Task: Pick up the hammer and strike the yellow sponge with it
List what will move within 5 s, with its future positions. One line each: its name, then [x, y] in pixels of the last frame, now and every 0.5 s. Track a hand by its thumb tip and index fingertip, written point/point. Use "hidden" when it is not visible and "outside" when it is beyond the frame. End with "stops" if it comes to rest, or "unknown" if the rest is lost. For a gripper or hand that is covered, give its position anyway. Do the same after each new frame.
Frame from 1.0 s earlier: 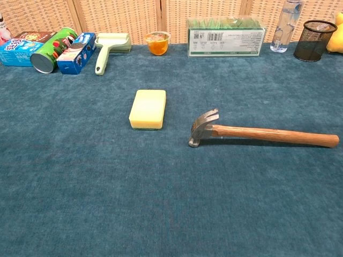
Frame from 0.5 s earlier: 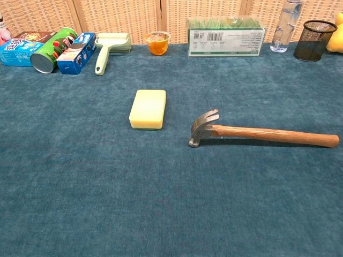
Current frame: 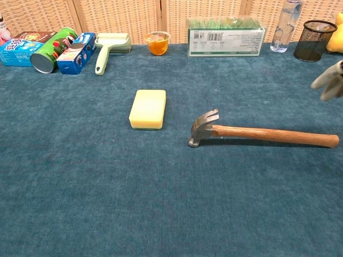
claw hammer with wooden handle: [257, 133] [257, 133] [257, 132] [255, 123] [238, 103] [206, 92] [197, 109] [187, 87] [183, 72] [183, 67] [194, 88]
five-fingered robot hand: [342, 134]/[312, 87] [294, 141]/[269, 100] [253, 142]/[241, 115] [234, 131]/[240, 116] [211, 108]/[223, 94] [180, 95]/[194, 81] [180, 119]/[186, 104] [162, 95]/[174, 80] [156, 74]/[174, 60] [160, 68]/[178, 60] [173, 97]/[184, 83]

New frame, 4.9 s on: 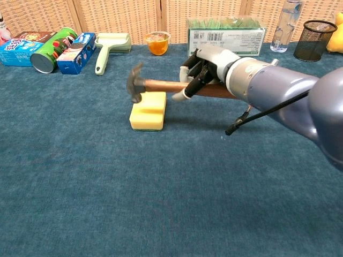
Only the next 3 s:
claw hammer with wooden handle: [194, 88] [195, 86] [225, 88] [246, 112] [255, 132] [257, 136] [257, 136]
five-fingered robot hand: [172, 97]/[184, 83] [177, 97]/[185, 82] [195, 96]/[207, 80] [226, 124]/[234, 108] [236, 118]/[223, 85] [285, 92]/[284, 73] outside

